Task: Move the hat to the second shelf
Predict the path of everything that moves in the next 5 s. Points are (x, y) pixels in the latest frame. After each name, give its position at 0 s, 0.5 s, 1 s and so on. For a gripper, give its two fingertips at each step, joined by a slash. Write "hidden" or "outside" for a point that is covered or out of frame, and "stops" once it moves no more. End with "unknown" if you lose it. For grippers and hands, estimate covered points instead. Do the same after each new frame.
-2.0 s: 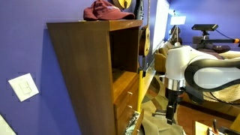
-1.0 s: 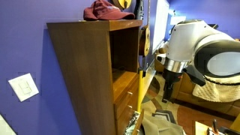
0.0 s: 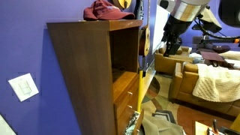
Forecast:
gripper: (163, 41)/(165, 55) (162, 31)/(164, 47) (147, 8)/(148, 28) (145, 8)/(146, 27) (136, 1)/(135, 21) outside/(137, 18) outside/(136, 15) outside/(133, 15) outside/(130, 16) (129, 3)/(128, 15) (127, 9)/(127, 11)

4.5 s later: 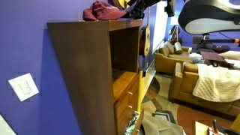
maroon baseball cap: (106, 12) (106, 10) (110, 8) (121, 7) (131, 5) (143, 5) (156, 16) (157, 44) (142, 58) (132, 66) (130, 67)
gripper: (129, 4)/(128, 15) (127, 9)/(127, 11) (129, 0)/(128, 1) outside outside outside (180, 0)/(180, 1) (179, 25)/(179, 26) (161, 40)/(161, 41) (149, 51)/(149, 52) (145, 57)/(145, 58)

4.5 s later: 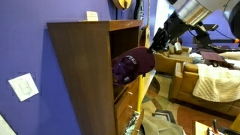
maroon baseball cap: (132, 66) (130, 67) (128, 68) (122, 67) (118, 67) (117, 70) (116, 74) (119, 84) stops
gripper: (149, 51)/(149, 52) (145, 57)/(145, 58) (145, 57)/(145, 58) (137, 55)/(137, 56) (129, 59)/(129, 60) (128, 62)/(128, 63) (127, 61)/(127, 65) (129, 58)/(127, 69) (133, 59)/(130, 71) (147, 58)/(143, 67) (158, 51)/(152, 56)

